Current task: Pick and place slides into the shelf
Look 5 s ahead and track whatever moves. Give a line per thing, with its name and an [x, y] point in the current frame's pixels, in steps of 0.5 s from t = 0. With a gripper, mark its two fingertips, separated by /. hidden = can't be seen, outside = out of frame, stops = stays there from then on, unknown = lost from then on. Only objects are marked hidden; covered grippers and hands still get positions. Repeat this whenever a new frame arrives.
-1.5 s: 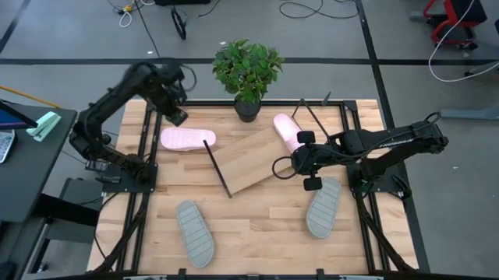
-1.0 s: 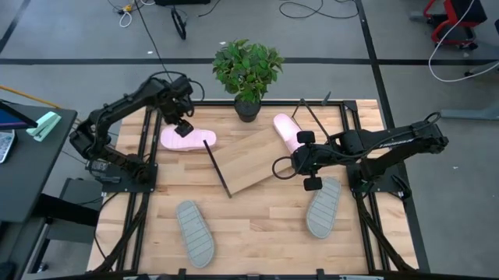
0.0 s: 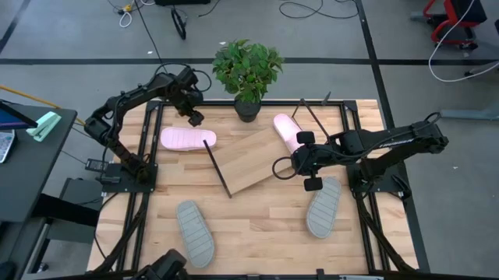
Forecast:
robot's left gripper: [194, 118]/[200, 125] [185, 122]/[189, 132] [181, 131]/[185, 142] [188, 131]/[192, 139] [183, 119]/[191, 125] [172, 116]/[186, 119] [167, 121]/[184, 125] [167, 123]/[184, 127] [166, 125]/[182, 130] [165, 130]/[182, 134] [174, 135]/[189, 138]

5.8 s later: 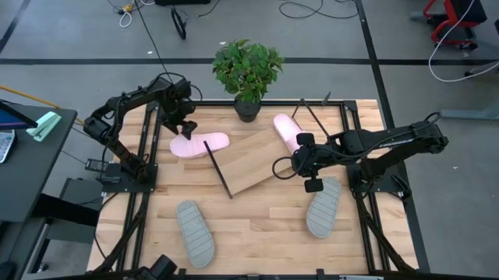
pink slide: [200, 145] [200, 145] [198, 148] [198, 148] [194, 133] [188, 96] [185, 64] [187, 45] [198, 56] [209, 76] [210, 108]
robot's left gripper: [178, 135]/[189, 140] [181, 131]/[191, 139] [180, 141]/[190, 148] [185, 146]/[188, 148] [177, 130]/[180, 132] [171, 97]/[175, 100] [159, 67]/[164, 70] [165, 52]/[170, 56] [182, 60]/[186, 65] [205, 80]/[207, 87] [230, 111]/[230, 118]
robot's right gripper: [294, 170]/[293, 164] [294, 170]/[293, 164] [294, 170]/[293, 164] [294, 170]/[293, 164] [294, 170]/[293, 164] [294, 170]/[293, 164] [294, 170]/[293, 164] [291, 150]/[291, 145] [291, 144]/[292, 140] [299, 131]/[300, 127] [304, 142]/[304, 138]

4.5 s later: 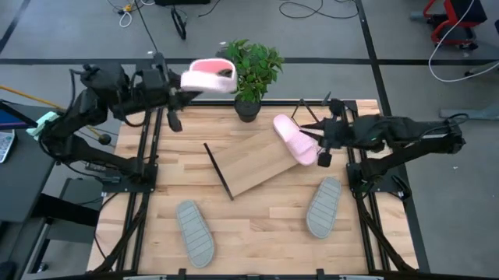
pink slide: [209, 76] [210, 108] [205, 129] [200, 143] [202, 149] [201, 149] [203, 150] [205, 151] [206, 150] [207, 150] [212, 131]
robot's left gripper: [205, 80]/[207, 87] [230, 111]/[230, 118] [209, 125]/[207, 131] [223, 145]/[220, 151] [224, 147]/[221, 154] [224, 147]/[221, 154] [226, 148]/[223, 154] [227, 149]/[225, 155] [229, 149]/[226, 155] [229, 149]/[227, 156] [240, 136]/[233, 158]
robot's right gripper: [299, 131]/[300, 127] [304, 142]/[304, 138] [299, 154]/[298, 150] [270, 149]/[270, 138] [257, 155]/[257, 136] [250, 162]/[248, 146] [247, 165]/[246, 149] [247, 164]/[245, 151] [245, 161]/[244, 149] [245, 158]/[244, 155] [249, 144]/[249, 141]

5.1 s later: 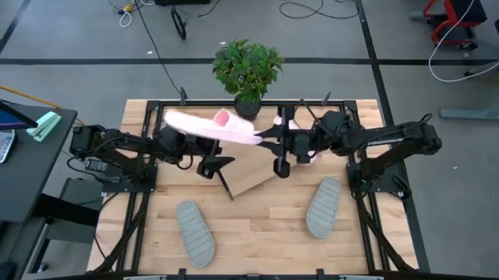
pink slide: [214, 127] [256, 126] [268, 132] [271, 138] [274, 145] [279, 146] [278, 147] [277, 148] [277, 150] stops
robot's left gripper: [241, 135]/[234, 158] [242, 132]/[238, 153] [230, 125]/[233, 143] [227, 128]/[232, 143] [226, 131]/[231, 146] [226, 132]/[231, 146] stops
robot's right gripper: [251, 141]/[251, 137] [281, 139]/[281, 136] [286, 152]/[287, 149] [280, 153]/[281, 151] [279, 157]/[280, 156] [285, 160]/[285, 158] [283, 164]/[283, 162] [283, 168]/[284, 165] [284, 172]/[285, 168] stops

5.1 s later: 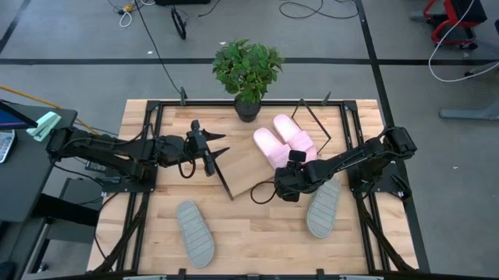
robot's left gripper: [225, 135]/[229, 147] [225, 136]/[229, 147] [225, 137]/[229, 148] [222, 143]/[225, 153] [222, 154]/[224, 164] [222, 160]/[224, 170] stops
robot's right gripper: [286, 175]/[287, 166] [286, 176]/[287, 167] [286, 176]/[288, 168] [290, 182]/[291, 174] [302, 200]/[303, 192] [324, 230]/[324, 222] [345, 235]/[344, 227] [337, 234]/[334, 218] [332, 227]/[326, 212] [326, 222]/[320, 209] [322, 219]/[320, 213]

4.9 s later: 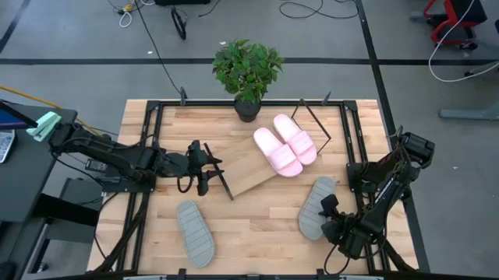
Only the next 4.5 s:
gray slide: [317, 208] [318, 207] [304, 199] [290, 193] [277, 189] [246, 193] [246, 187] stops
robot's left gripper: [222, 161]/[224, 170] [222, 161]/[224, 170] [222, 161]/[224, 170] [223, 166]/[224, 175] [226, 177]/[225, 189] [227, 178]/[224, 193] [222, 177]/[218, 195] [219, 174]/[215, 194] [228, 169]/[224, 187] [236, 167]/[233, 185]
robot's right gripper: [323, 220]/[320, 211] [320, 218]/[318, 213] [308, 209]/[308, 203] [305, 201]/[304, 196] [289, 189]/[287, 183] [258, 191]/[256, 185] [257, 186]/[255, 181] [253, 183]/[253, 179] stops

